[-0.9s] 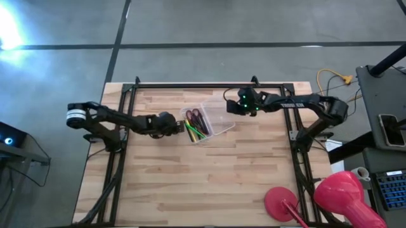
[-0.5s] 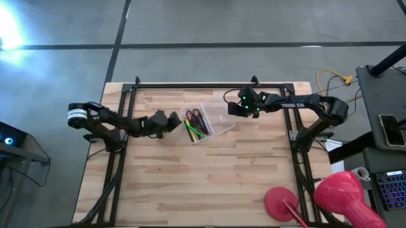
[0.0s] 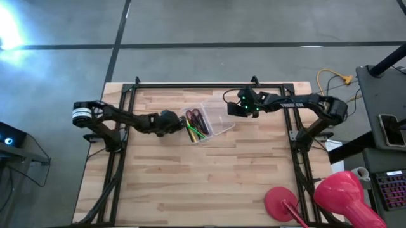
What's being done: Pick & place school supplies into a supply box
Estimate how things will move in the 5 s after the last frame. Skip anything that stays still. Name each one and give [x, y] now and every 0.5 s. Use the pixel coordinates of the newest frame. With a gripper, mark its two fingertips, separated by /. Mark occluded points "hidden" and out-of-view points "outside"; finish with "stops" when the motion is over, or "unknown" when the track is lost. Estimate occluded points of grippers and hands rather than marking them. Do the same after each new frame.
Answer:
robot's left gripper: [182, 127]/[183, 127] [183, 126]/[184, 126] [184, 126]/[185, 126] [186, 123]/[187, 123] [187, 123]/[188, 122] [183, 118]/[183, 118] [193, 122]/[193, 122] [186, 128]/[187, 128] [176, 121]/[176, 122] [169, 132]/[168, 133] [160, 133]/[159, 134]
robot's right gripper: [232, 114]/[233, 115] [230, 114]/[231, 114] [225, 109]/[226, 109] [216, 112]/[217, 112] [202, 125]/[203, 125] [202, 128]/[203, 128] [202, 129]/[204, 129] [204, 118]/[205, 118] [232, 110]/[232, 109] [254, 131]/[253, 130] [259, 133]/[259, 132]

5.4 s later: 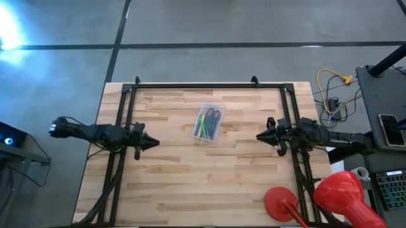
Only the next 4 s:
robot's left gripper: [160, 144]/[160, 145] [160, 137]/[160, 138] [159, 119]/[160, 120] [163, 123]/[163, 124] [164, 127]/[165, 127] stops

